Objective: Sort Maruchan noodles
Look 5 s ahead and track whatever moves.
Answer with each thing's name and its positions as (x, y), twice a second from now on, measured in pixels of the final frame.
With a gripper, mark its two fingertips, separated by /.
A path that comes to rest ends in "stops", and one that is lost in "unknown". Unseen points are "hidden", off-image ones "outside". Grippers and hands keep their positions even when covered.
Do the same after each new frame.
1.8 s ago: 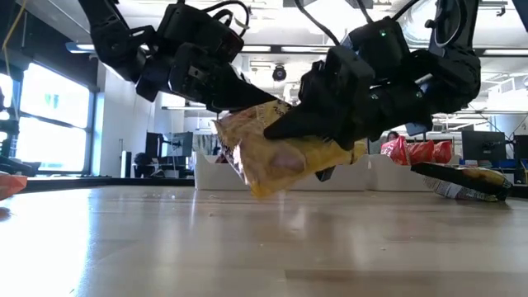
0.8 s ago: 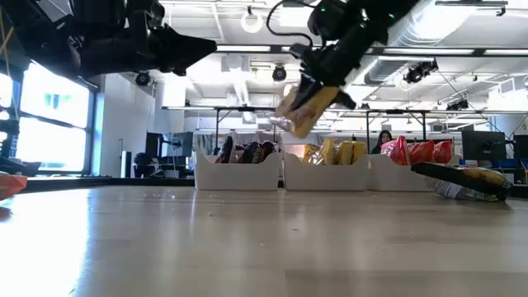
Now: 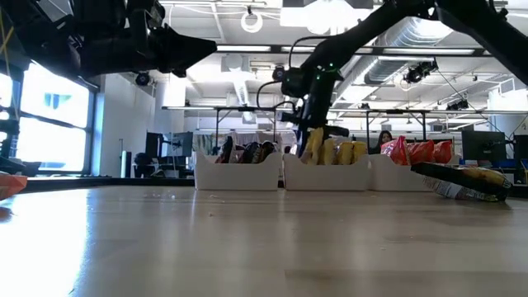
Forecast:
yellow snack bag: (311, 149) (311, 160) stops
black snack bag: (464, 181) (464, 181) (464, 181) (464, 181) (464, 181) (464, 181) (464, 181) (389, 180) (387, 180) (345, 179) (328, 181)
robot's left gripper: (217, 47)/(217, 46) (218, 48)/(217, 47) (218, 50)/(217, 49) (218, 50)/(217, 49) (217, 48)/(216, 47) (219, 58)/(218, 56) (247, 98)/(246, 97) (252, 100)/(251, 99) (251, 103)/(250, 102) (252, 105)/(251, 104) (250, 119)/(249, 118)
robot's right gripper: (301, 158)/(308, 160) (298, 169)/(312, 170) (305, 132)/(316, 133) (304, 150)/(305, 150) (308, 119)/(308, 119) (377, 132)/(377, 132) (490, 165)/(490, 165) (392, 149)/(392, 149) (428, 185)/(428, 185) (323, 173)/(323, 173) (291, 150)/(291, 150)

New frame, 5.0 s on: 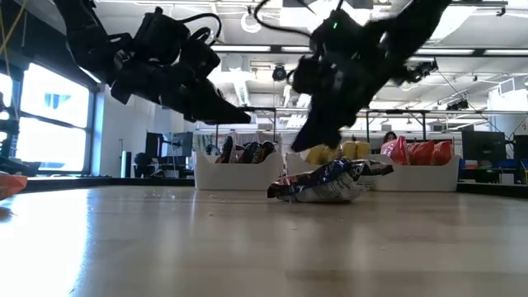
black snack bag: (328, 181) (328, 181) (294, 176) (293, 179) (293, 180) (293, 180) (292, 179) (280, 176) (253, 150) (242, 109) (226, 123)
robot's left gripper: (250, 119)/(249, 118) (260, 137)/(259, 137) (277, 157)/(277, 157) (269, 173)/(268, 173) (265, 178)/(264, 178) (262, 182)/(261, 182) (262, 182)/(261, 182) (263, 181)/(262, 181) (234, 131)/(233, 130) (190, 91)/(191, 90) (170, 97)/(172, 97)
robot's right gripper: (291, 150)/(291, 150) (395, 167)/(395, 167) (338, 148)/(338, 148) (340, 143)/(342, 147) (327, 130)/(345, 152) (291, 162)/(314, 191) (284, 165)/(305, 188) (286, 170)/(296, 181) (271, 152)/(275, 158) (242, 99)/(248, 104) (223, 115)/(229, 117)

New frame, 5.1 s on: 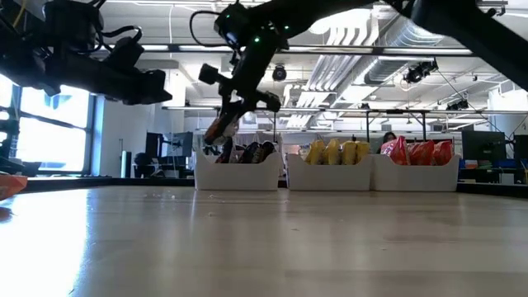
black snack bag: (222, 129) (221, 151) (218, 148) (215, 146) (215, 146) (216, 150) (215, 148) (213, 150) (212, 150) (210, 153) (210, 157)
robot's right gripper: (224, 117)/(230, 119) (226, 136)/(232, 137) (213, 129)/(226, 133) (215, 132)/(224, 135) (206, 130)/(225, 139) (211, 146)/(218, 149) (216, 132)/(221, 134) (216, 135)/(221, 136) (207, 146)/(222, 148) (214, 139)/(220, 140) (211, 149)/(215, 150)

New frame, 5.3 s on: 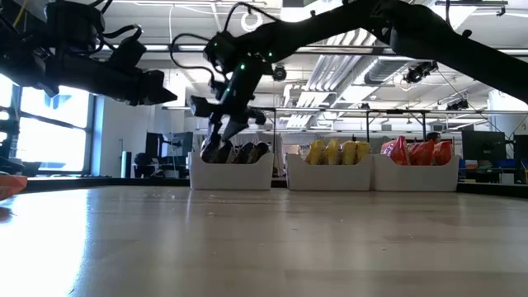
red-orange snack bag: (7, 186) (7, 186) (7, 186) (7, 186) (7, 186) (34, 185) (104, 183) (148, 181) (160, 182) (207, 183) (210, 183)
robot's left gripper: (176, 97)/(178, 97) (176, 98)/(178, 99) (181, 99)/(183, 99) (187, 105)/(188, 105) (159, 107)/(157, 105) outside (42, 173)/(39, 171) (208, 132)/(209, 131) (108, 189)/(109, 189) (157, 165)/(158, 163) (168, 176)/(168, 175)
robot's right gripper: (210, 140)/(221, 141) (217, 138)/(218, 138) (208, 134)/(209, 134) (208, 118)/(208, 118) (267, 109)/(267, 109) (278, 112)/(278, 112) (278, 112)/(278, 112) (278, 112)/(278, 112) (281, 122)/(281, 123) (273, 125)/(279, 138) (268, 117)/(276, 134)

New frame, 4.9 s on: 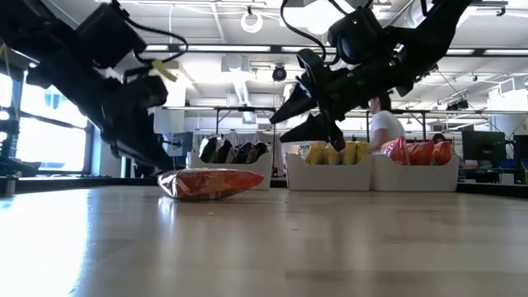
red-orange snack bag: (209, 183) (216, 180) (218, 178) (217, 177) (215, 175) (214, 166) (212, 158) (217, 157) (239, 181) (240, 179) (246, 177)
robot's left gripper: (171, 165)/(171, 164) (172, 197)/(173, 197) (174, 198)/(175, 198) (178, 195)/(178, 195) (181, 188)/(181, 188) (178, 168)/(178, 168) (182, 113)/(182, 112) (191, 82)/(191, 80) (191, 91)/(191, 89) (193, 115)/(193, 113) (207, 146)/(207, 145)
robot's right gripper: (271, 122)/(279, 138) (247, 136)/(258, 155) (219, 151)/(233, 175) (210, 155)/(222, 182) (212, 160)/(217, 173) (213, 164)/(216, 170) (215, 156)/(217, 162) (218, 136)/(219, 138) (246, 95)/(247, 98) (255, 143)/(261, 148) (251, 183)/(251, 183)

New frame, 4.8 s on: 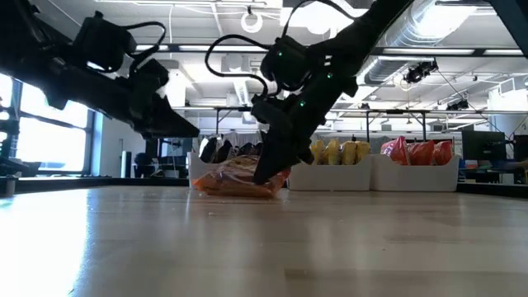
red-orange snack bag: (241, 177) (248, 178) (253, 178) (256, 176) (255, 176) (254, 175) (248, 174) (290, 110) (359, 92) (390, 123) (387, 145)
robot's left gripper: (199, 132)/(199, 131) (223, 164)/(224, 164) (233, 198)/(233, 198) (229, 201)/(229, 202) (229, 200)/(229, 201) (230, 199)/(230, 199) (215, 163)/(215, 164) (197, 134)/(197, 134) (199, 129)/(199, 128) stops
robot's right gripper: (256, 179)/(258, 180) (244, 173)/(246, 175) (264, 135)/(273, 141) (265, 149)/(276, 164) (251, 161)/(262, 177) (248, 162)/(257, 176) (250, 165)/(253, 170) (265, 105)/(267, 111) (386, 86)/(391, 87) (385, 120)/(390, 120) (380, 144)/(384, 143)

